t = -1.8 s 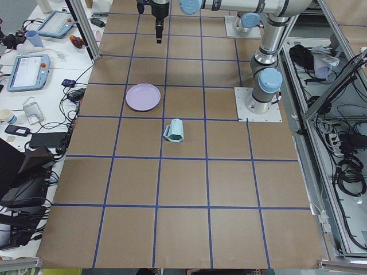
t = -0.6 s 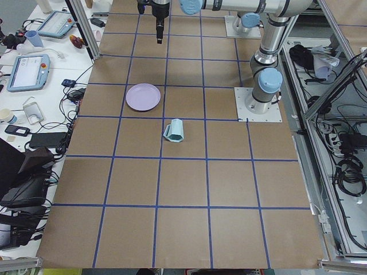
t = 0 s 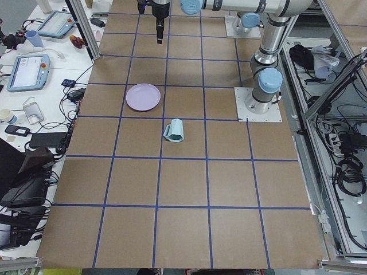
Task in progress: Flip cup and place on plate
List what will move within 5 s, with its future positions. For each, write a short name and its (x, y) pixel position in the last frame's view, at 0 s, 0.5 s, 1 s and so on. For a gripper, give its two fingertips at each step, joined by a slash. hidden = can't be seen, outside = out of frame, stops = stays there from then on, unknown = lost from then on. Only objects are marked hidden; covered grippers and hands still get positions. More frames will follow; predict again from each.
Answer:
robot's left gripper: (159, 44)/(160, 32) (159, 44)/(160, 32) (161, 46)/(161, 34) (162, 52)/(163, 40) (160, 62)/(164, 50) (161, 77)/(166, 64) (168, 96)/(172, 81) (176, 118)/(176, 100) (178, 132)/(176, 114) (176, 139)/(174, 120) (175, 146)/(174, 128)

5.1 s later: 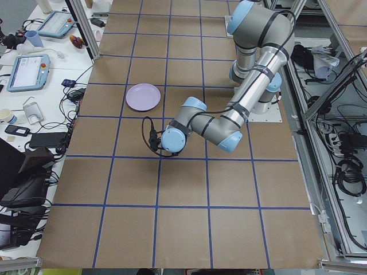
robot's left gripper: (175, 148)/(173, 129) (174, 152)/(174, 134) (176, 150)/(175, 134) (175, 146)/(175, 130) (176, 143)/(176, 128) (176, 139)/(177, 126) (177, 138)/(177, 125) (176, 134)/(177, 122) (176, 132)/(177, 120) (175, 131)/(176, 120) (175, 128)/(176, 121)

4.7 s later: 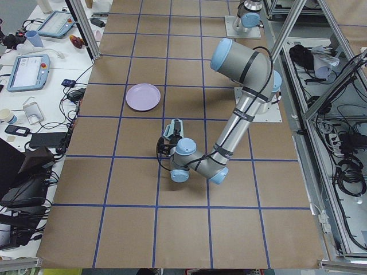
robot's left gripper: (175, 131)/(176, 120) (175, 125)/(175, 123) (175, 125)/(175, 123) (175, 124)/(175, 123) (174, 122)/(174, 122) (173, 121)/(173, 120) (171, 116)/(172, 115) (168, 108)/(168, 107) (165, 101)/(165, 100) (163, 92)/(163, 91) (160, 81)/(160, 79)

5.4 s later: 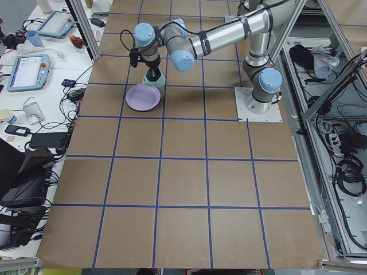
pale teal faceted cup: (154, 79) (148, 78) (146, 81) (143, 84) (143, 87) (143, 90) (143, 92) stops
robot's left gripper: (157, 75)/(157, 74) (152, 75)/(152, 74) (150, 80)/(150, 80) (148, 83)/(149, 82) (146, 86)/(146, 85) (146, 90)/(147, 89) (148, 91)/(148, 91) (148, 93)/(149, 90) (146, 95)/(152, 86) (145, 94)/(152, 85) (145, 92)/(151, 82)

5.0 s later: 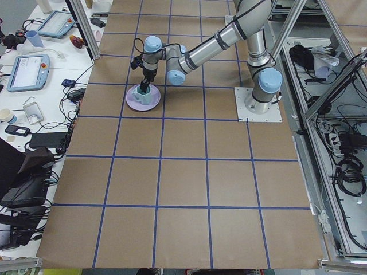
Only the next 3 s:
robot's left gripper: (145, 92)/(151, 83) (147, 85)/(153, 75) (150, 73)/(155, 62) (160, 56)/(164, 44) (167, 48)/(168, 36) stops

